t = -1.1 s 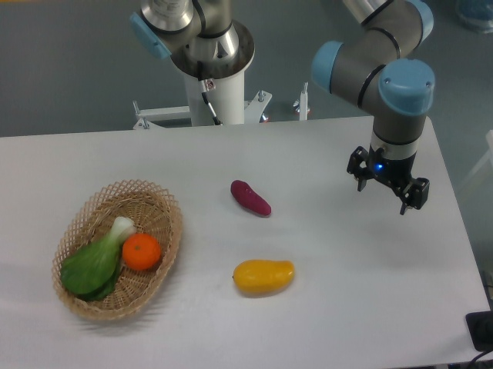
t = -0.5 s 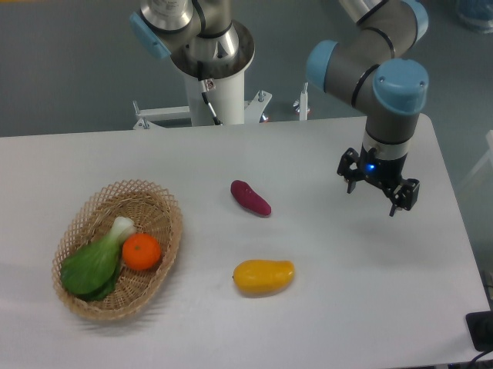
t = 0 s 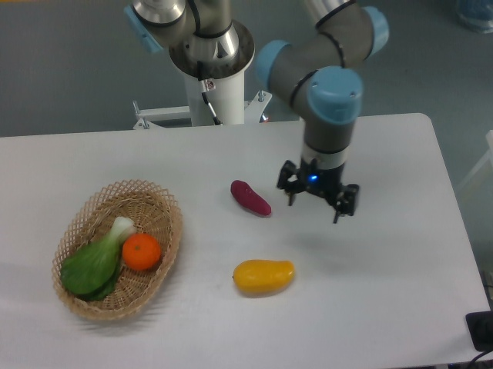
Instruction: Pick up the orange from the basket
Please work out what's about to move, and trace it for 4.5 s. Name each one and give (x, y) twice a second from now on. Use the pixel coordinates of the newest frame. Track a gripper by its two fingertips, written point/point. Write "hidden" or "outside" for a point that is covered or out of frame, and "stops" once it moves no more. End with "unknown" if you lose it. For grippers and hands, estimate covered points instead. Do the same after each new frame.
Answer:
orange: (142, 251) (142, 251) (142, 251) (142, 251) (142, 251) (142, 253) (142, 256) (143, 258) (256, 246) (357, 215)
gripper: (335, 217)/(293, 202) (256, 236)/(214, 222) (185, 257)/(155, 230) (152, 263)/(139, 227) (150, 268)/(141, 231) (150, 273)/(142, 236) (146, 269)/(141, 246) (148, 269)/(142, 247) (269, 256)/(249, 238) (382, 219)/(350, 206)

